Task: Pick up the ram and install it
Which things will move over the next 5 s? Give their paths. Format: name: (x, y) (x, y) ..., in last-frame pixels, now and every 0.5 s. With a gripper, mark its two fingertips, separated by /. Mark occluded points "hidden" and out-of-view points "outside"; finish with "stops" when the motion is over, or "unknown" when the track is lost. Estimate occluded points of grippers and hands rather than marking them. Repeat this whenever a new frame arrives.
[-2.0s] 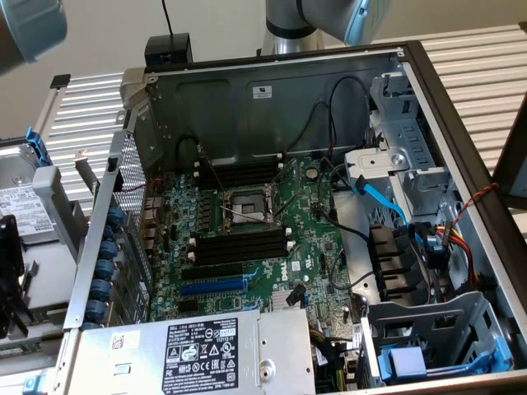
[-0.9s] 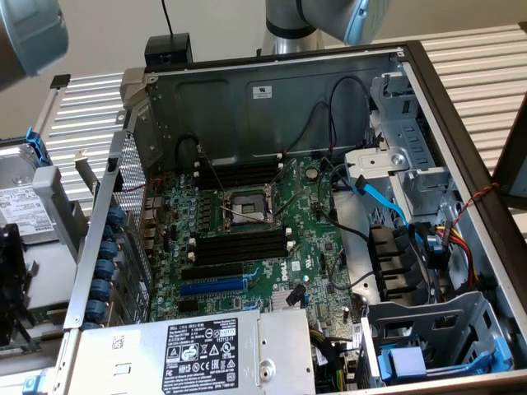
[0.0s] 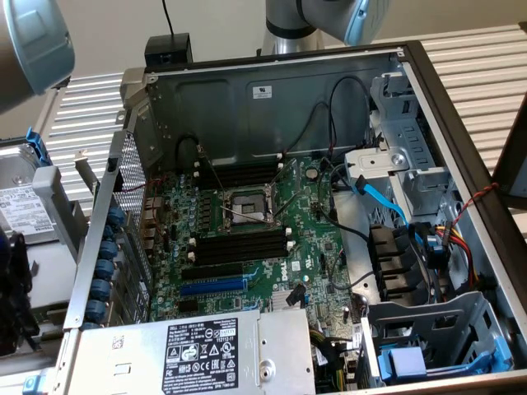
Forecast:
green RAM stick: (10, 346) (10, 346) (10, 346) (10, 346) (10, 346) (10, 346) (10, 346) (10, 346) (10, 346) (7, 334) (4, 322)
black two-finger gripper: (35, 350)/(38, 335) (35, 350)/(38, 337) (35, 351)/(39, 338) (35, 351)/(39, 339) (35, 350)/(38, 339) (35, 349)/(38, 340) (35, 348)/(37, 340) (35, 347)/(37, 340) (35, 346)/(36, 341) (27, 334)/(29, 328) (19, 322)/(21, 316)

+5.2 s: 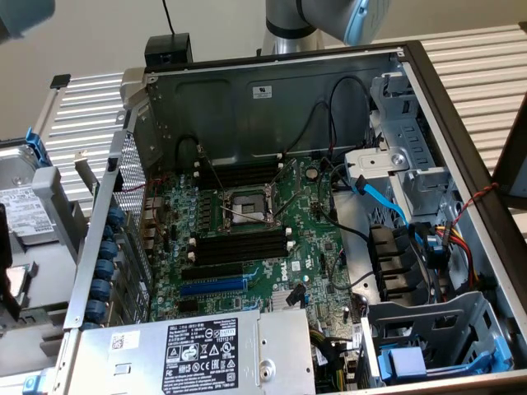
green RAM stick: (3, 318) (3, 304) (2, 290) (1, 277) (0, 265) hidden hidden hidden hidden hidden (3, 200)

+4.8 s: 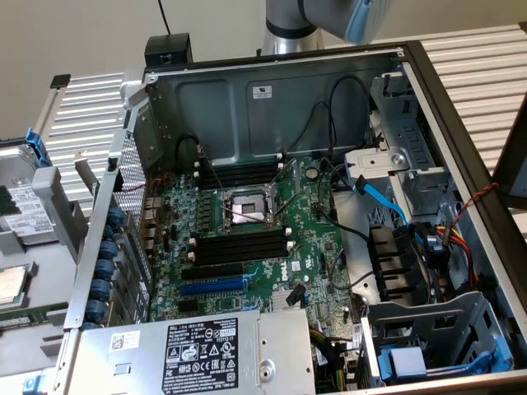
green RAM stick: (0, 202) (9, 197) (17, 193) (26, 189) (40, 183) (62, 176) (84, 169) (108, 162) (140, 157) (173, 152) (196, 150)
black two-finger gripper: outside outside outside outside (54, 177)/(59, 172) (78, 170)/(82, 165) (103, 163)/(106, 158) (129, 156)/(131, 151) (162, 151)/(164, 146) (196, 146)/(197, 142) (220, 144)/(220, 139)

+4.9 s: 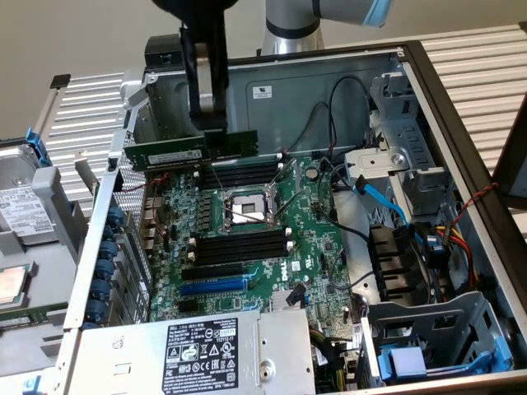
green RAM stick: (192, 151) (214, 149) (236, 147) (243, 142) (242, 132) (242, 118) (241, 106) (241, 100) stops
black two-finger gripper: (215, 145)/(216, 140) (238, 143)/(238, 138) (261, 140)/(261, 135) (269, 135)/(269, 130) (268, 126)/(268, 121) (266, 112)/(266, 107) (264, 100)/(264, 95) (264, 94)/(264, 89) stops

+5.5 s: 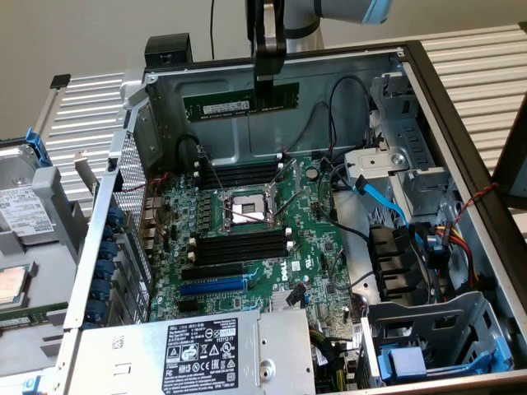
green RAM stick: (241, 102) (242, 111) (244, 120) (245, 130) (246, 139) (246, 148) (247, 157) (247, 166) (247, 176) (248, 187) (248, 197)
black two-finger gripper: (263, 96)/(263, 91) (264, 106)/(264, 101) (265, 115)/(265, 111) (266, 125)/(266, 120) (267, 135)/(267, 130) (267, 144)/(267, 139) (267, 154)/(267, 149) (268, 163)/(268, 158) (267, 174)/(267, 169) (267, 185)/(267, 180) (267, 196)/(267, 191)

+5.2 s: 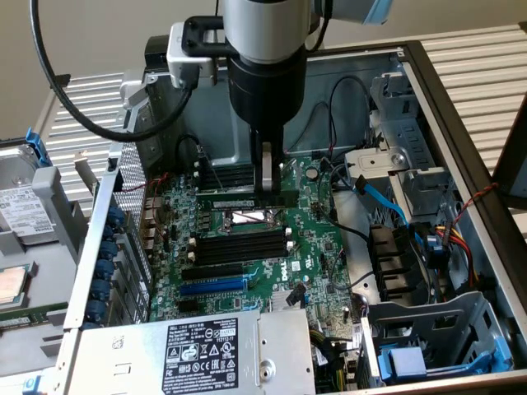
green RAM stick: (248, 201) (246, 208) (244, 215) (240, 222) (239, 225) (238, 228) (238, 232) stops
black two-finger gripper: (267, 200)/(267, 195) (265, 208)/(265, 204) (262, 217)/(262, 212) (257, 225)/(257, 220) (255, 228)/(255, 223) (254, 231)/(254, 226) (253, 234)/(253, 229) (253, 236)/(253, 231) (255, 236)/(255, 231) stops

